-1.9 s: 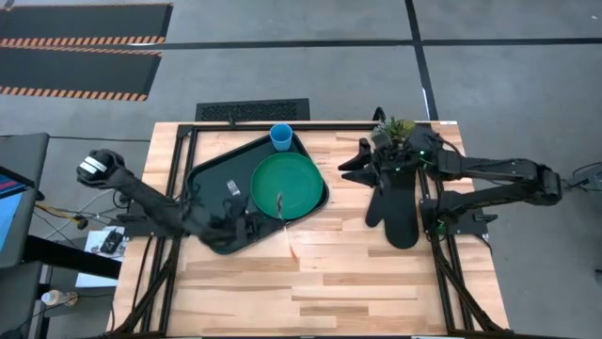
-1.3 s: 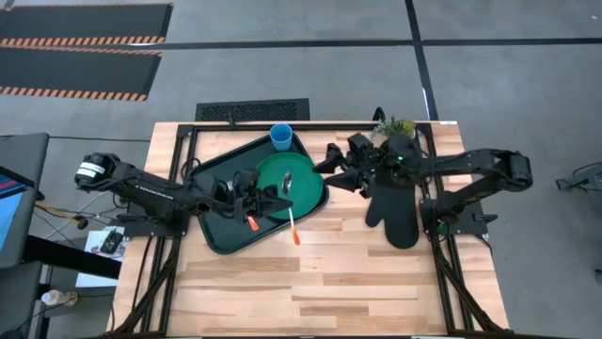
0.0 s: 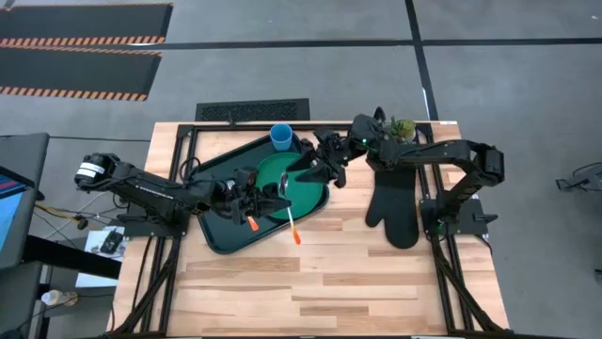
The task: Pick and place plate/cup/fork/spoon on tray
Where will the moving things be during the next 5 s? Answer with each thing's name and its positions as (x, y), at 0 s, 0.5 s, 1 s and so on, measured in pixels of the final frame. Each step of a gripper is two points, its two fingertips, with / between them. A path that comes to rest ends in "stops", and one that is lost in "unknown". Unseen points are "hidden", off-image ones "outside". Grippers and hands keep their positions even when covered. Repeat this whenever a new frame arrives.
spoon with orange handle: (290, 207) (291, 208) (293, 206) (294, 202) (296, 197) (298, 193) (284, 196) (249, 207) (238, 211) (235, 213) (231, 215)
robot's left gripper: (289, 204)/(289, 204) (291, 204)/(290, 204) (294, 199)/(294, 199) (296, 186)/(296, 189) (291, 178)/(293, 179) (290, 174)/(290, 175) (284, 177)/(284, 177) (240, 192)/(240, 192) (227, 201)/(227, 201) stops
robot's right gripper: (296, 178)/(286, 169) (288, 183)/(278, 174) (284, 182)/(283, 182) (285, 174)/(285, 174) (289, 172)/(289, 172) (290, 173)/(290, 172) (298, 163)/(299, 157) (332, 150)/(335, 141) (348, 150)/(351, 140) (347, 146)/(351, 137) (348, 138)/(353, 130)

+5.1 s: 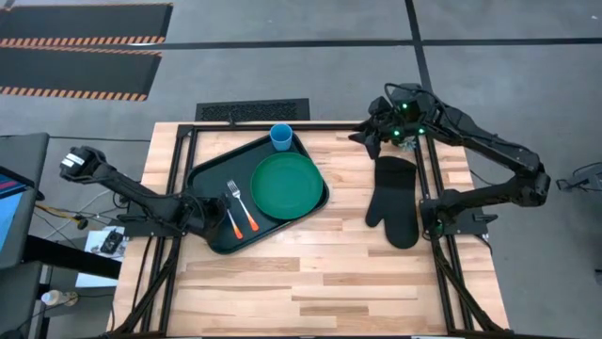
robot's left gripper: (225, 204)/(225, 204) (222, 206)/(225, 204) (223, 211)/(229, 206) (236, 205)/(242, 202) (201, 138)/(207, 140) (210, 160)/(213, 163) (225, 175)/(228, 179) (228, 178)/(231, 184) stops
robot's right gripper: (348, 137)/(353, 129) (349, 138)/(353, 129) (347, 136)/(352, 127) (357, 126)/(360, 115) (377, 117)/(377, 107) (393, 141)/(393, 132) (386, 168)/(384, 159) (383, 173)/(381, 164) (374, 193)/(372, 183) (372, 183)/(376, 174) (376, 199)/(375, 188)

